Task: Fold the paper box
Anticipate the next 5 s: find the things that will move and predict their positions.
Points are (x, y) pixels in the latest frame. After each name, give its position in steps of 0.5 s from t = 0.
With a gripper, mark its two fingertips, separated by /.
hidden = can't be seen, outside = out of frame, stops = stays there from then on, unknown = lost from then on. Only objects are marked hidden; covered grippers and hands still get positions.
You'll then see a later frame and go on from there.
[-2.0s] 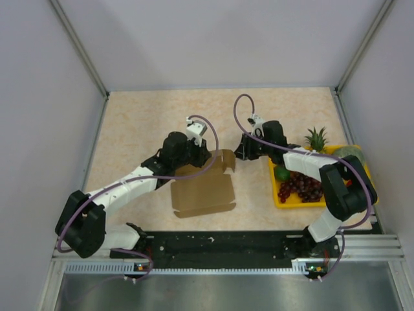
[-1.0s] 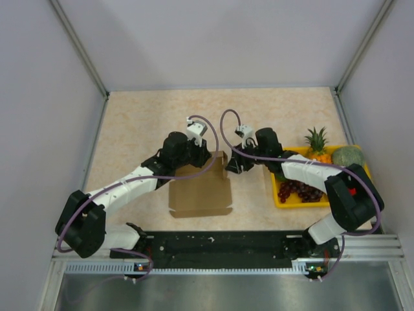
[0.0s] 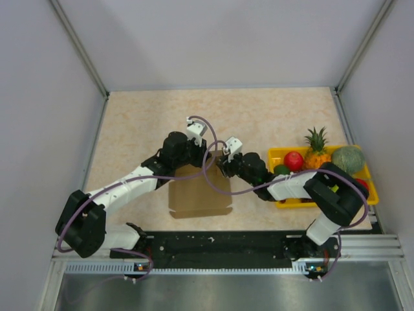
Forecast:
robot's left gripper: (208, 153)/(211, 155) (208, 153)/(211, 155) (209, 154)/(212, 155) (209, 154)/(212, 156) (206, 154)/(209, 155) (206, 154)/(210, 155) (209, 158)/(212, 159) (206, 163)/(211, 164) (197, 147)/(208, 149) (202, 153)/(210, 154) (201, 154)/(211, 156)
robot's right gripper: (216, 161)/(222, 157) (219, 158)/(222, 156) (220, 160)/(223, 158) (222, 158)/(223, 157) (220, 159)/(221, 158) (221, 162)/(222, 161) (220, 157)/(220, 157) (223, 157)/(223, 157) (222, 158)/(223, 158) (222, 153)/(222, 153) (221, 159)/(227, 156)

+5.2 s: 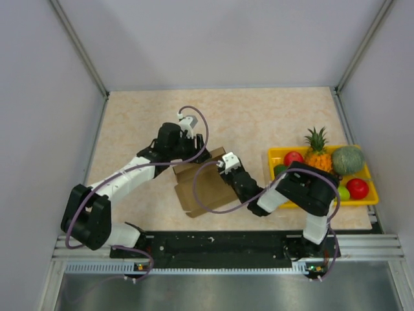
robot's left gripper: (201, 154)/(211, 156) (194, 148)/(205, 150) (165, 150)/(180, 148) (166, 179)/(180, 176) (191, 134)/(203, 142) (200, 141)/(210, 149) (201, 145)/(209, 152) (199, 147)/(209, 154) (200, 145)/(210, 152) (199, 152)/(209, 158) (186, 139)/(205, 147)
robot's right gripper: (223, 164)/(231, 160) (227, 169)/(238, 163) (232, 172)/(244, 171) (232, 178)/(243, 179) (233, 177)/(243, 177) (235, 182)/(245, 182) (235, 183)/(245, 183) (239, 184)/(247, 185) (238, 188)/(240, 189) (236, 183)/(236, 183) (237, 166)/(237, 166)

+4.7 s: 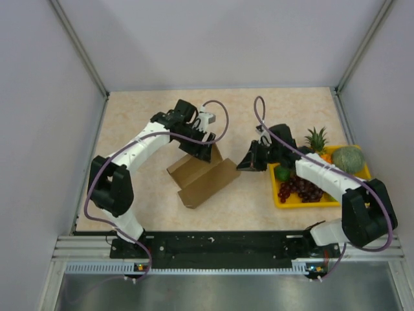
brown cardboard box: (202, 176) (201, 177) (200, 177) (200, 174) (200, 171) (196, 169) (212, 172) (217, 160) (219, 157) stops
robot's left gripper: (196, 154)/(210, 161) (174, 132)/(194, 139) (218, 162)/(234, 179) (221, 168)/(228, 176) (219, 168)/(219, 168) (208, 142)/(208, 142) (204, 141)/(204, 141) (199, 143)/(207, 128) (159, 136)/(180, 128) (185, 123)/(199, 130) (195, 123)/(202, 130)
robot's right gripper: (237, 168)/(237, 168) (235, 163)/(235, 163) (233, 159)/(233, 159) (233, 157)/(233, 157) (239, 137)/(248, 145) (246, 156)/(257, 158) (229, 174)/(244, 164) (233, 151)/(240, 149) (239, 149)/(254, 142) (250, 154)/(261, 149) (249, 157)/(257, 153)

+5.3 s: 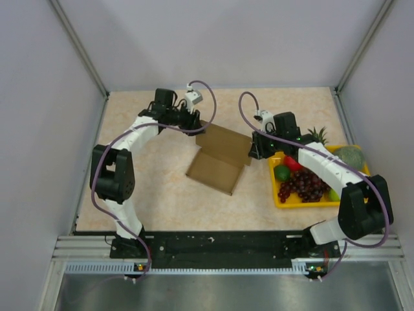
robot's left gripper: (201, 126)/(205, 131) (197, 132)/(202, 137) (196, 140)/(200, 142) (197, 144)/(197, 144) (193, 145)/(193, 145) (192, 147)/(192, 147) (185, 146)/(201, 146) (169, 142)/(184, 141) (184, 143)/(195, 143) (191, 145)/(199, 146) (194, 142)/(198, 142)
robot's right gripper: (249, 154)/(253, 153) (250, 153)/(251, 152) (252, 147)/(252, 147) (249, 149)/(249, 149) (243, 154)/(243, 154) (242, 152)/(242, 152) (243, 154)/(259, 150) (245, 130)/(255, 124) (241, 120)/(246, 115) (239, 124)/(243, 120) (238, 124)/(239, 123)

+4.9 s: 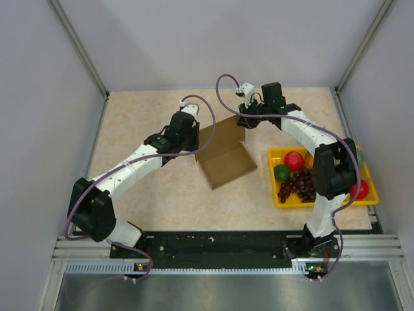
brown cardboard box: (223, 152) (223, 152) (224, 152) (223, 151) (222, 150) (220, 152) (217, 154) (215, 157) (216, 160) (216, 163) (215, 165)
robot's left gripper: (194, 142)/(198, 142) (191, 142)/(196, 143) (191, 143)/(196, 144) (193, 144)/(197, 145) (193, 143)/(193, 143) (192, 134)/(192, 134) (191, 135)/(191, 135) (190, 139)/(190, 139) (192, 142)/(192, 142) (192, 150)/(192, 150) (187, 157)/(187, 157)
robot's right gripper: (237, 124)/(238, 123) (239, 126)/(241, 125) (241, 128)/(242, 127) (240, 124)/(241, 123) (240, 123)/(240, 123) (243, 127)/(243, 127) (242, 137)/(242, 137) (241, 139)/(241, 139) (243, 142)/(243, 142) (243, 152)/(243, 152) (237, 161)/(240, 161)

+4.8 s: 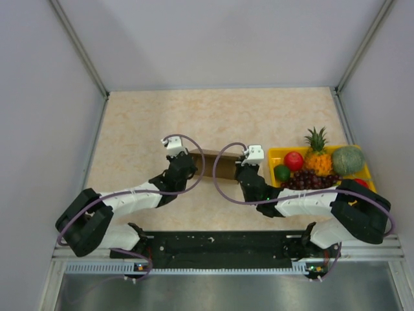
robot's left gripper: (189, 155)/(189, 155) (186, 157)/(186, 157) (188, 157)/(188, 157) (189, 158)/(189, 158) (185, 173)/(197, 172) (180, 175)/(196, 176) (182, 165)/(196, 165) (187, 167)/(196, 167) (187, 149)/(198, 149) (189, 162)/(196, 162) (189, 161)/(197, 161)
robot's right gripper: (239, 158)/(240, 158) (237, 172)/(251, 170) (244, 152)/(262, 156) (223, 155)/(243, 156) (227, 168)/(247, 168) (226, 169)/(246, 168) (226, 171)/(244, 169) (227, 172)/(244, 170) (229, 171)/(246, 170) (228, 171)/(245, 169) (228, 167)/(245, 167)

